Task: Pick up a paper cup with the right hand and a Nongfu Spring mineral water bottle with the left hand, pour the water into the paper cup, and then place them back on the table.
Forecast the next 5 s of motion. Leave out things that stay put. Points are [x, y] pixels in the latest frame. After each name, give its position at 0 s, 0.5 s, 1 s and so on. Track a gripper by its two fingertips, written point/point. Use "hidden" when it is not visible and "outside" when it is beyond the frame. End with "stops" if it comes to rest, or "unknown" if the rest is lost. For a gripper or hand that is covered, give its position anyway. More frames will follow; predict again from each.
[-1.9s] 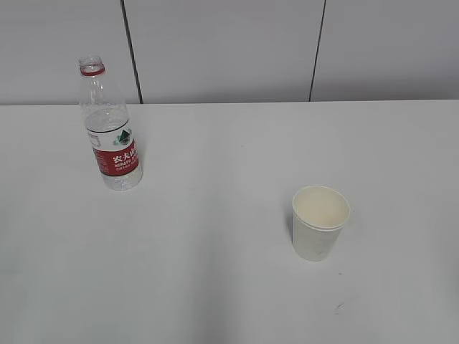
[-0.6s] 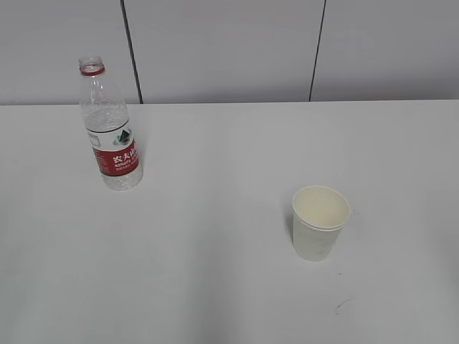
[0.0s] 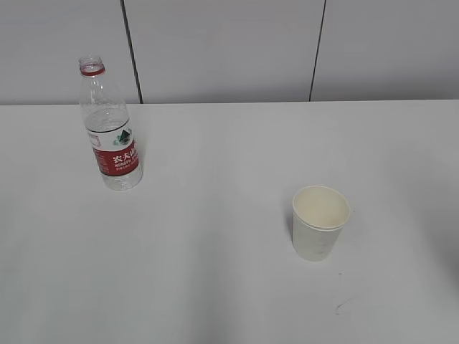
robot's right gripper: outside outside [451, 108]/outside [444, 153]/outside [414, 170]/[457, 156] [361, 222]/[396, 199] [350, 244]/[382, 215] [336, 254]/[364, 228] [328, 278]/[356, 253] [327, 270]/[354, 246] [319, 253]/[345, 227]

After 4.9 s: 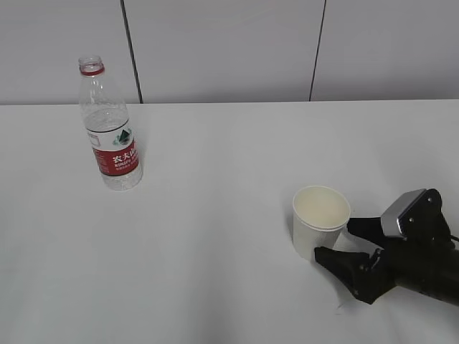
white paper cup: [319, 222] [319, 222] [319, 220] [318, 218] [315, 211] [310, 201] [298, 172] [263, 157] [244, 153] stops
robot's left gripper: outside outside outside outside outside outside outside outside outside/[35, 95] [47, 114]/[81, 118] [66, 149]/[109, 151]
robot's right gripper: [321, 255]/[347, 229] [312, 248]/[336, 219] [299, 243]/[322, 216] [298, 233]/[318, 211] [294, 234]/[311, 213] [290, 219]/[306, 198] [279, 182]/[294, 162] [243, 170]/[258, 150] [225, 165]/[240, 147] stops

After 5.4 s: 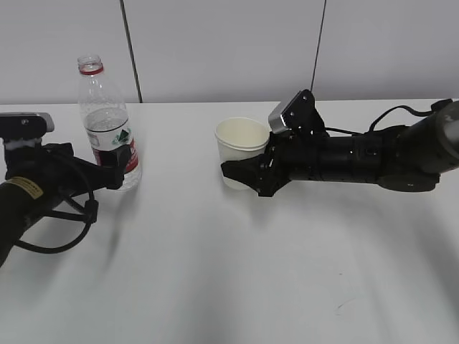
clear water bottle with red label: [110, 128] [110, 128] [110, 128] [110, 128] [110, 127] [111, 124] [126, 102] [141, 80] [145, 87] [148, 94] [148, 95]
white paper cup: [242, 152] [242, 152] [242, 152] [242, 153] [242, 153] [242, 154] [238, 156] [233, 159] [223, 171] [197, 151] [195, 149]
robot's left gripper: [83, 149]/[123, 150] [105, 140]/[139, 142] [109, 139]/[140, 141] [111, 138]/[140, 141] [115, 141]/[138, 143] [116, 141]/[137, 143] [128, 118]/[148, 125] [145, 80]/[162, 95] [151, 82]/[165, 100] [153, 85]/[165, 105] [150, 82]/[162, 103]
robot's right gripper: [226, 167]/[241, 149] [226, 167]/[242, 150] [226, 167]/[242, 150] [226, 167]/[242, 150] [226, 168]/[242, 150] [226, 168]/[241, 150] [223, 170]/[237, 152] [218, 176]/[230, 155] [210, 189]/[220, 167] [183, 169]/[193, 145] [184, 169]/[196, 146]

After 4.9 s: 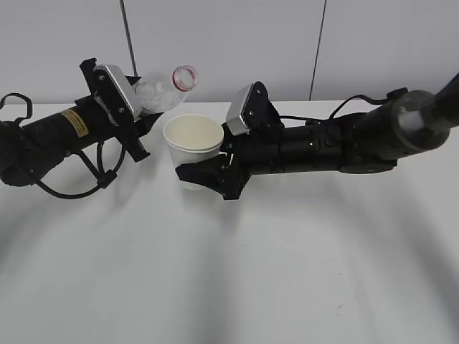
white paper cup: [194, 150] [202, 142] [203, 141] [202, 146] [203, 150] [203, 158] [203, 160] [205, 159] stops
robot's left gripper: [151, 83]/[163, 104] [144, 79]/[156, 100] [141, 78]/[153, 99] [142, 82]/[153, 103] [143, 77]/[153, 99] [143, 77]/[153, 98] [139, 74]/[148, 95] [139, 71]/[148, 92] stops
robot's right gripper: [182, 169]/[194, 146] [188, 155]/[204, 136] [188, 159]/[203, 139] [189, 163]/[203, 142] [190, 165]/[204, 144] [192, 175]/[205, 155] [192, 176]/[206, 155] [194, 175]/[208, 155] stops

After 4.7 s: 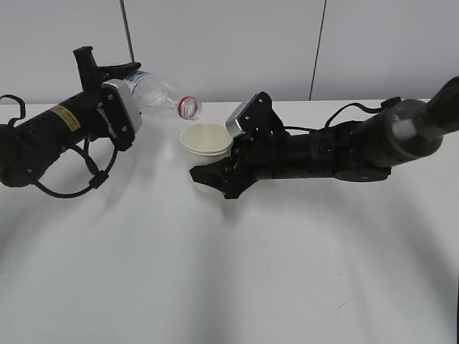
white paper cup: [207, 157] [207, 158] [206, 161] [205, 165] [204, 166] [204, 166] [204, 167] stops
robot's right gripper: [195, 172]/[210, 153] [196, 173]/[211, 154] [194, 178]/[208, 157] [194, 181]/[208, 161] [194, 183]/[208, 162] [194, 183]/[208, 162] stops

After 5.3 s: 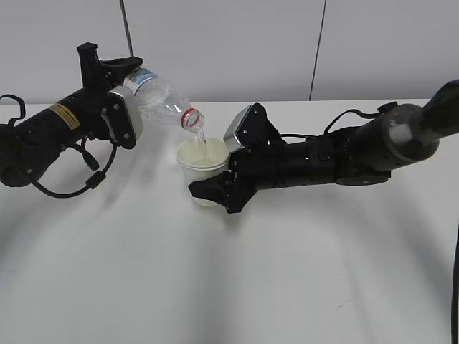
clear water bottle with red label: [149, 91] [149, 91] [149, 93] [146, 93] [137, 88] [135, 84] [142, 81] stops
white paper cup: [204, 171] [204, 171] [204, 168] [211, 158] [228, 142] [256, 128] [303, 116] [314, 121] [313, 127] stops
robot's left gripper: [141, 64]/[147, 85] [141, 64]/[147, 85] [140, 65]/[148, 86] [141, 73]/[153, 94] [129, 83]/[147, 97] [126, 92]/[145, 101] [141, 96]/[160, 104] [143, 99]/[162, 105] stops
robot's right gripper: [194, 187]/[206, 165] [194, 187]/[206, 165] [194, 182]/[207, 162] [194, 177]/[208, 157] [201, 159]/[218, 140] [253, 136]/[271, 122] [296, 125]/[315, 113] [297, 134]/[317, 122] [296, 140]/[315, 129] stops

